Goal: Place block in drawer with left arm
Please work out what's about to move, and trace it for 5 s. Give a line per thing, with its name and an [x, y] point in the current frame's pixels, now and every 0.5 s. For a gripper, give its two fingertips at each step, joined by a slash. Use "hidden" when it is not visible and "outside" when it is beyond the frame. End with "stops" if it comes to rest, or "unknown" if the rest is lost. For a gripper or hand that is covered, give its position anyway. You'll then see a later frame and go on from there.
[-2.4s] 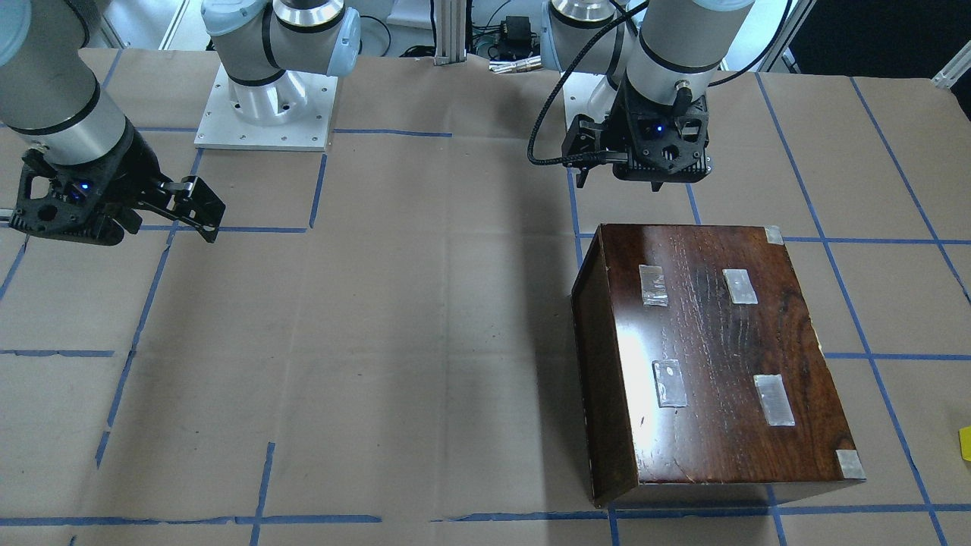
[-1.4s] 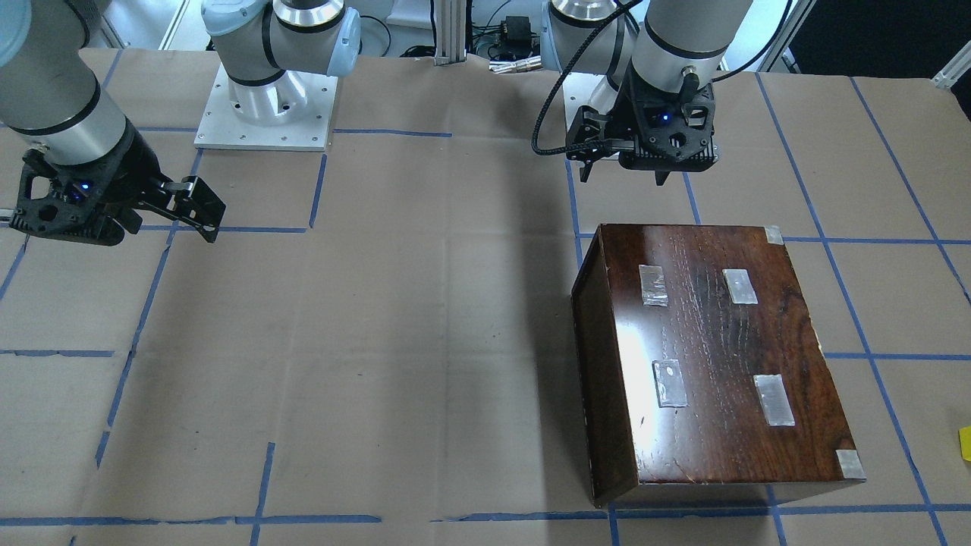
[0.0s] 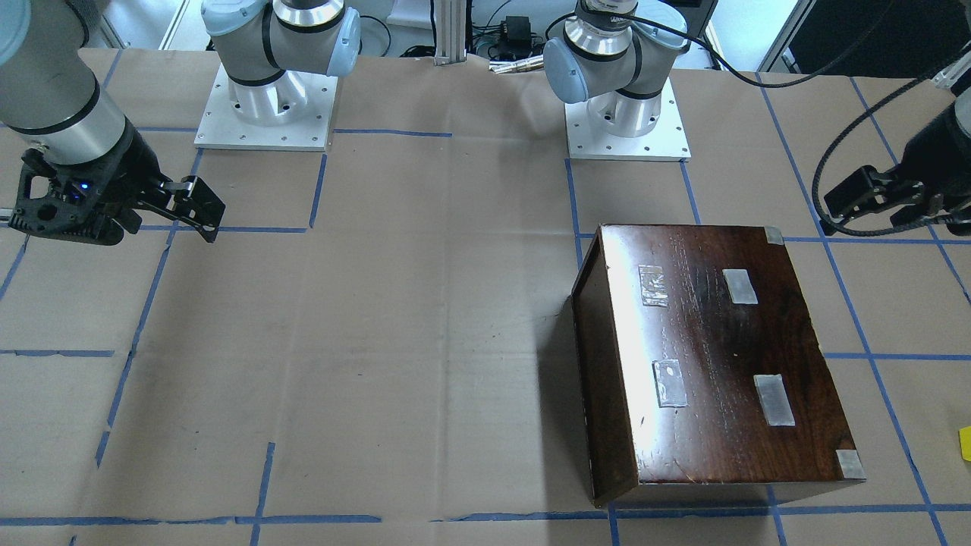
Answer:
robot's left gripper: [889, 226]/[824, 229] [924, 270]/[866, 271] [907, 307]/[855, 307] [895, 334]/[845, 333] [876, 352]/[830, 350] [858, 356]/[815, 353] stops

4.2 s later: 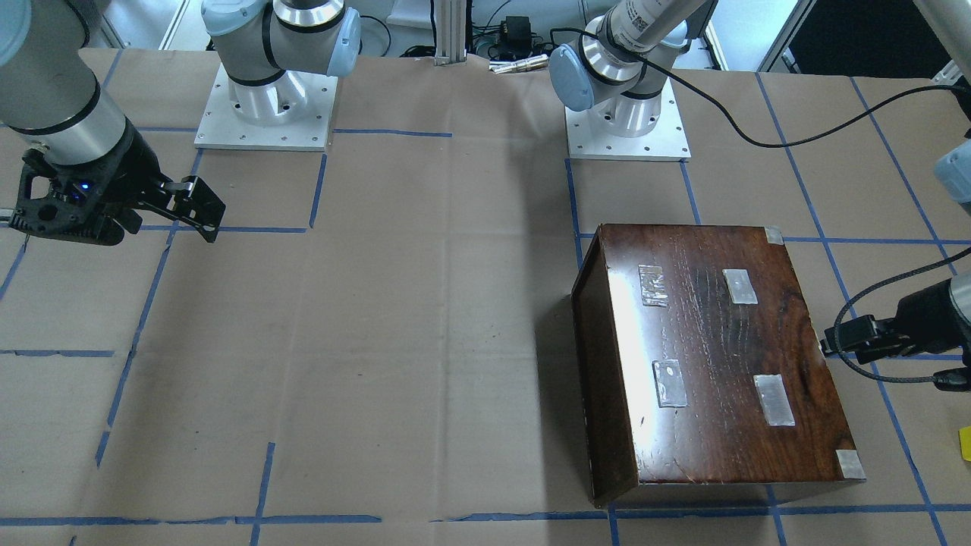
light wooden drawer: hidden hidden [776, 359] [799, 359] [822, 359] [845, 359] [851, 359] [857, 359] stops
robot's left gripper: [854, 358]/[811, 354] [857, 354]/[813, 351] [861, 355]/[816, 352] [882, 349]/[834, 348] [908, 342]/[858, 343] [928, 334]/[878, 336] [937, 329]/[888, 331] [941, 328]/[892, 331] outside/[931, 337] outside outside

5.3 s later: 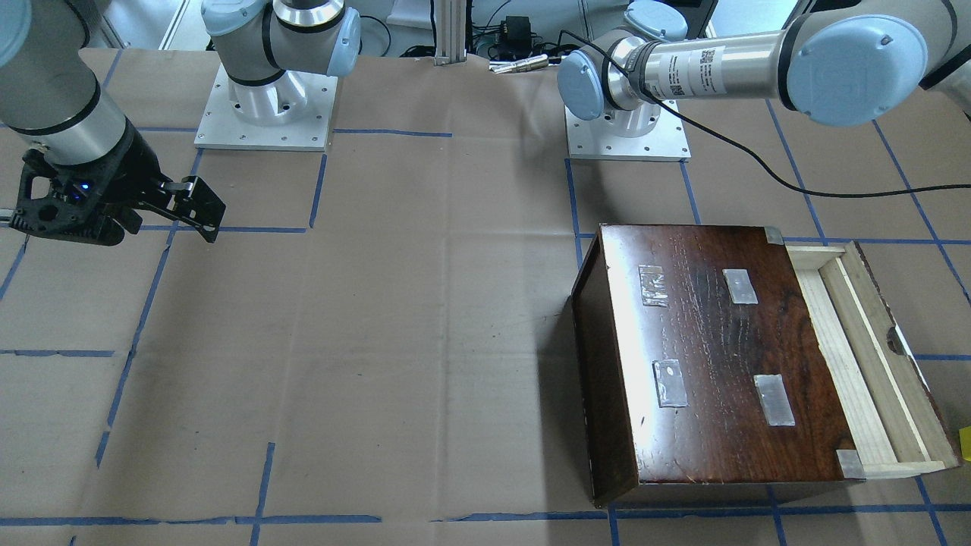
yellow block: [968, 443] hidden hidden hidden hidden hidden [884, 317] [856, 332] [845, 338] [840, 342] [839, 343]
robot's left gripper: outside outside/[967, 437] outside/[964, 440] outside outside outside/[960, 319] [884, 324]/[852, 320] [857, 334]/[826, 330] [853, 345]/[821, 341] [866, 345]/[821, 339] [907, 331]/[850, 326]

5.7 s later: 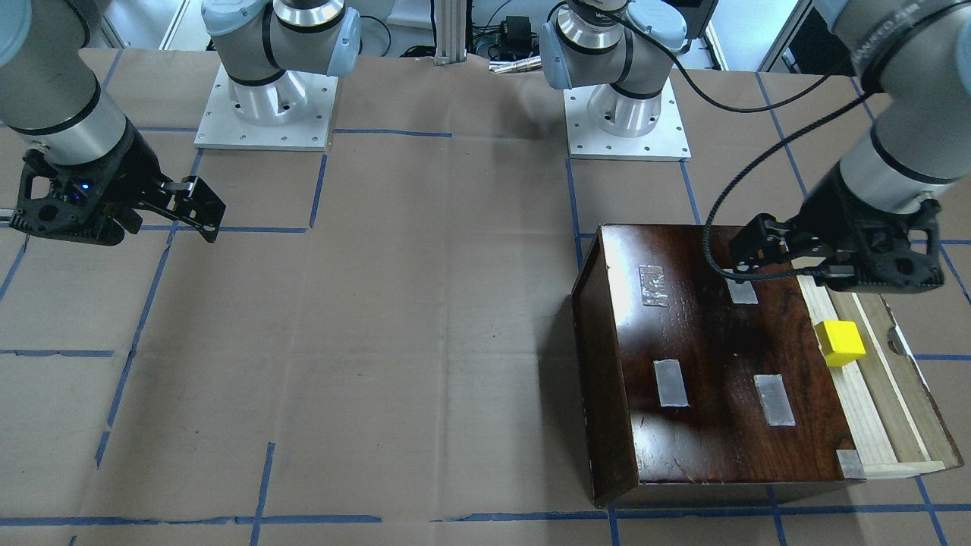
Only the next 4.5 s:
robot's left gripper: [813, 281]/[741, 278] [712, 253]/[640, 245] [690, 236]/[619, 226] [699, 240]/[627, 232] [713, 238]/[640, 230] stops

